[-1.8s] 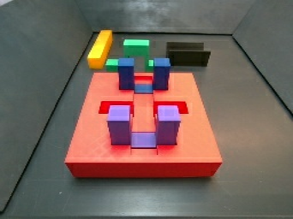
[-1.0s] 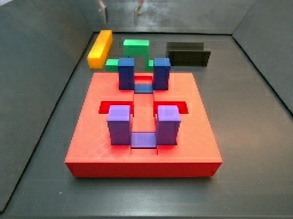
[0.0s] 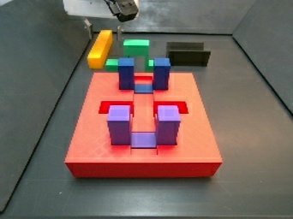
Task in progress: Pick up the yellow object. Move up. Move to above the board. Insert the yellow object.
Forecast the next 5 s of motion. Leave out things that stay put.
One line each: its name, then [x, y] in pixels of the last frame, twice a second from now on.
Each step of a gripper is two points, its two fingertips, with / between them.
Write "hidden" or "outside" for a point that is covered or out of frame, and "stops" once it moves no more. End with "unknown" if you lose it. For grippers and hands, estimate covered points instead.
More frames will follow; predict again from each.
yellow bar: [101, 48] [101, 48] [101, 48] [101, 48] [101, 48] [100, 48] [99, 48] [100, 48] [99, 36] [91, 7] hidden
gripper: [118, 40]/[92, 38] [113, 44]/[88, 41] [113, 47]/[88, 44] [115, 52]/[90, 49] [114, 53]/[90, 50] [107, 54]/[97, 52] [106, 53]/[95, 52] [107, 52]/[96, 51] [109, 45]/[97, 44] [102, 9]/[89, 8] outside

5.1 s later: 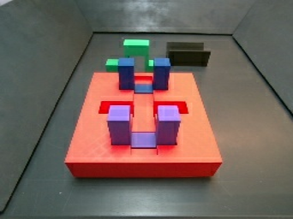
yellow bar: hidden hidden hidden hidden [134, 14] [141, 45] [146, 72] [146, 77] [146, 81] [146, 88] [145, 100]
gripper: outside outside outside outside [153, 5]/[125, 4] [158, 53]/[134, 51] [156, 75]/[134, 74] [154, 80]/[132, 78] [155, 84]/[134, 83] [153, 89]/[132, 87] [153, 100]/[132, 98]

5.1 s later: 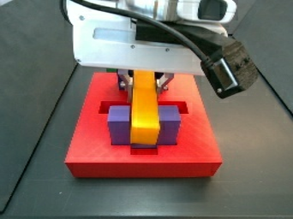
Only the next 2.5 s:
yellow bar: [145, 102] [146, 113] [147, 112] [145, 112] [145, 114] [147, 114]
gripper: [153, 101]/[132, 100] [153, 111]/[133, 110] [155, 110]/[135, 109] [152, 111]/[133, 109] [153, 112]/[133, 111] [154, 112]/[135, 111]

